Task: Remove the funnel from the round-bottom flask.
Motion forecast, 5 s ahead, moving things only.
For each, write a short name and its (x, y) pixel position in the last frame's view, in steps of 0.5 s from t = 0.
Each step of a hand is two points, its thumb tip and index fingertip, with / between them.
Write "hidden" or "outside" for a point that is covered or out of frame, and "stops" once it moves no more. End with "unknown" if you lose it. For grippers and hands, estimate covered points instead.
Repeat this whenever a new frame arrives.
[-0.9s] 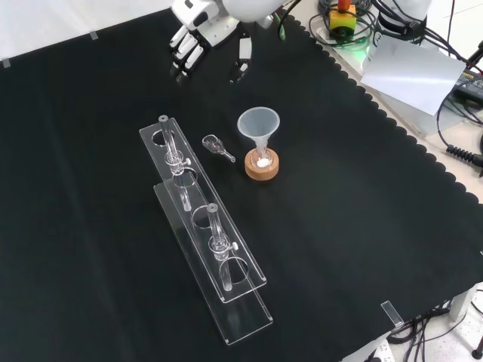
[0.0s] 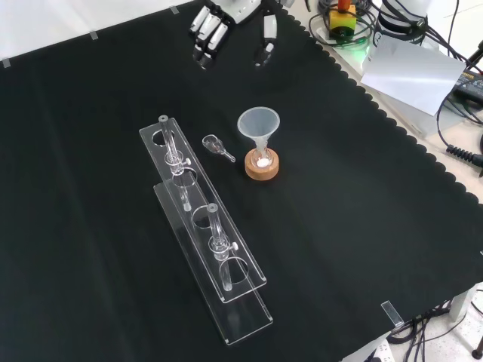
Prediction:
five-fingered robot hand: (257, 66)/(205, 67) (288, 78)/(229, 87) (305, 93)/(244, 108) (303, 109)/(246, 131) (301, 118)/(243, 141) (297, 120)/(239, 144) (294, 123)/(235, 146) (288, 123)/(229, 146) (286, 124)/(230, 147) (286, 124)/(233, 143) (285, 119)/(234, 135)

